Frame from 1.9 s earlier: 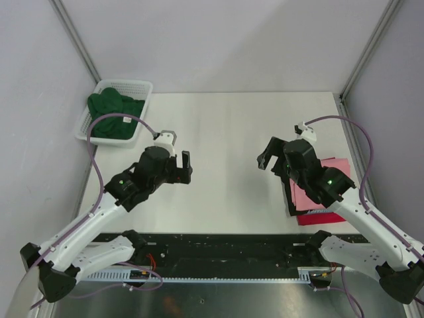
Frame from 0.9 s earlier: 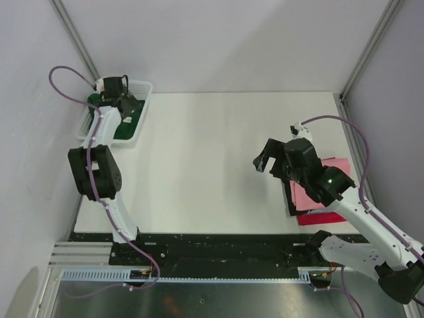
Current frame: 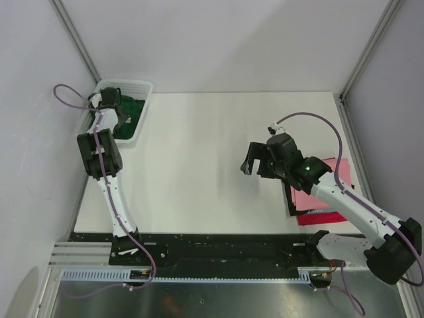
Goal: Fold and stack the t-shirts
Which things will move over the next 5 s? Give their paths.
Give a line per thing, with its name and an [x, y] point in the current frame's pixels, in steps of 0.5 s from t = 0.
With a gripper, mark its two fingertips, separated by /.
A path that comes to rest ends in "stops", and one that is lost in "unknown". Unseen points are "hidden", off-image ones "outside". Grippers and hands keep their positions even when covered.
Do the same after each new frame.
green t-shirt: [115, 115] [118, 113] [137, 104] [165, 99] [191, 137] [213, 169] [213, 169] [214, 168] [215, 168] [213, 169] [220, 157]
robot's left gripper: [114, 131]/[122, 123] [125, 116]/[125, 116] [136, 89]/[136, 89] [172, 72]/[172, 72] [201, 144]/[218, 142] [171, 161]/[190, 157] [174, 180]/[192, 177] [169, 190]/[186, 185] [166, 196]/[180, 191] [174, 201]/[186, 197] [196, 187]/[208, 184]
robot's right gripper: [242, 168]/[263, 171] [241, 169]/[262, 171] [239, 169]/[261, 171] [249, 158]/[270, 162] [253, 160]/[274, 164] [234, 180]/[256, 180] [226, 180]/[240, 178] [203, 193]/[216, 185] [199, 190]/[210, 181] [207, 149]/[207, 149] [227, 125]/[227, 125]

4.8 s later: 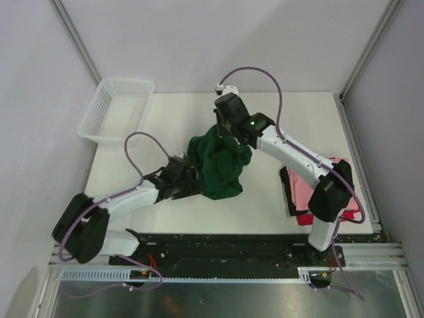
green t-shirt: [218, 161] [223, 152] [226, 149] [228, 152] [226, 157] [232, 156] [232, 156] [232, 156] [232, 155] [237, 160] [243, 166]
stack of folded pink, black and red t-shirts: [320, 191] [320, 191] [320, 191] [320, 191] [320, 191] [320, 191] [324, 190] [325, 190] [325, 190] [329, 191] [333, 193]
robot's left gripper: [187, 194]/[202, 190] [197, 173]/[197, 173] [162, 154]/[162, 154] [164, 115]/[179, 111] [174, 151]/[191, 148] [178, 189]/[194, 185] [171, 188]/[187, 183] [169, 187]/[184, 182] [167, 186]/[183, 180] [166, 186]/[181, 180] [168, 187]/[181, 184]
robot's right gripper: [222, 128]/[222, 128] [241, 118]/[241, 118] [285, 100]/[285, 100] [269, 88]/[278, 89] [261, 136]/[278, 142] [270, 185]/[285, 193] [287, 182]/[301, 193] [265, 187]/[278, 193] [264, 184]/[265, 184] [297, 186]/[297, 186] [296, 187]/[296, 187]

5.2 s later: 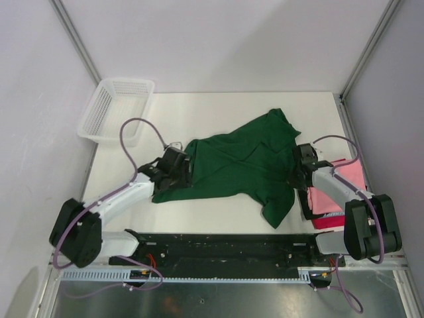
green t-shirt: [242, 166] [241, 166] [239, 166] [231, 163] [225, 161] [225, 160] [225, 160] [222, 154] [220, 146] [217, 139] [216, 103]
robot's left gripper: [177, 184]/[190, 182] [189, 179]/[202, 179] [195, 168]/[195, 168] [159, 103]/[172, 97] [158, 162]/[167, 158] [145, 199]/[153, 192] [147, 204]/[155, 197] [150, 177]/[150, 177] [107, 107]/[107, 107] [107, 64]/[107, 64] [112, 30]/[112, 30]
robot's right gripper: [293, 185]/[293, 185] [286, 185]/[286, 185] [285, 185]/[285, 185] [290, 186]/[290, 186] [289, 185]/[289, 185] [288, 185]/[288, 185] [288, 185]/[288, 185] [289, 173]/[289, 173] [313, 117]/[313, 117] [316, 70]/[316, 70] [316, 32]/[316, 32]

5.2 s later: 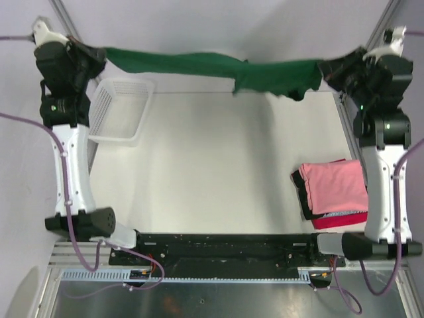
green t-shirt: [217, 72] [232, 139] [235, 143] [234, 146] stops
robot's left gripper: [104, 49]/[104, 49] [145, 159]/[145, 159] [147, 163]/[147, 163] [144, 169]/[144, 169] [141, 177]/[141, 177] [144, 171]/[144, 171] [151, 166]/[151, 166] [153, 166]/[153, 166] [153, 169]/[153, 169] [152, 170]/[152, 170] [148, 177]/[148, 177]
robot's right gripper: [320, 62]/[320, 62] [276, 162]/[276, 162] [286, 180]/[286, 180] [302, 186]/[302, 186] [302, 187]/[302, 187] [290, 169]/[291, 170] [289, 178]/[297, 183] [284, 202]/[292, 207] [285, 203]/[295, 208] [289, 203]/[289, 203] [298, 185]/[298, 185]

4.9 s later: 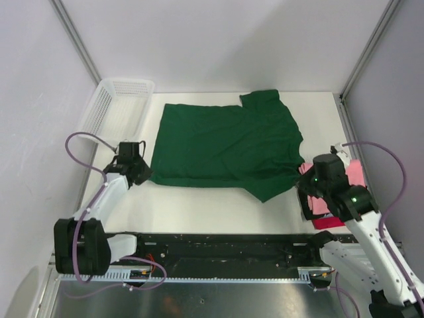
stack of folded pink, black and red t-shirts: [333, 193] [333, 193] [333, 193] [333, 193] [333, 193] [333, 193] [333, 193] [333, 193] [333, 193] [335, 193] [342, 196]
robot's left gripper: [150, 176]/[150, 176] [138, 180]/[138, 180] [150, 167]/[150, 167] [152, 157]/[152, 157] [149, 155]/[149, 155] [148, 152]/[148, 152] [150, 148]/[153, 147] [144, 157]/[153, 152] [142, 170]/[149, 164] [147, 168]/[149, 167] [143, 169]/[143, 169]
robot's right gripper: [296, 180]/[296, 180] [295, 192]/[295, 192] [280, 165]/[280, 165] [276, 142]/[276, 142] [280, 138]/[280, 138] [288, 143]/[288, 143] [286, 140]/[286, 140] [276, 128]/[285, 132] [280, 155]/[286, 158] [291, 175]/[295, 179] [307, 176]/[311, 181]

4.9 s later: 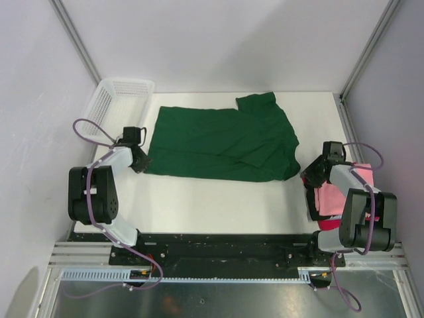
green t-shirt: [227, 140] [225, 141] [223, 142] [223, 142] [222, 142] [221, 143] [221, 144] [222, 147] [223, 150] stops
robot's left gripper: [145, 168]/[145, 168] [141, 169]/[141, 169] [141, 170]/[141, 170] [141, 170]/[141, 170] [141, 170]/[141, 170] [140, 174]/[140, 174] [140, 178]/[140, 178] [140, 178]/[140, 178] [140, 181]/[140, 181] [133, 187]/[140, 181] [144, 166]/[154, 161]
robot's right gripper: [302, 176]/[307, 181] [291, 173]/[294, 176] [282, 180]/[284, 181] [282, 179]/[284, 180] [285, 174]/[285, 174] [298, 177]/[298, 177] [292, 181]/[295, 182] [285, 176]/[285, 176] [295, 184]/[295, 184] [293, 184]/[294, 185] [259, 177]/[266, 179]

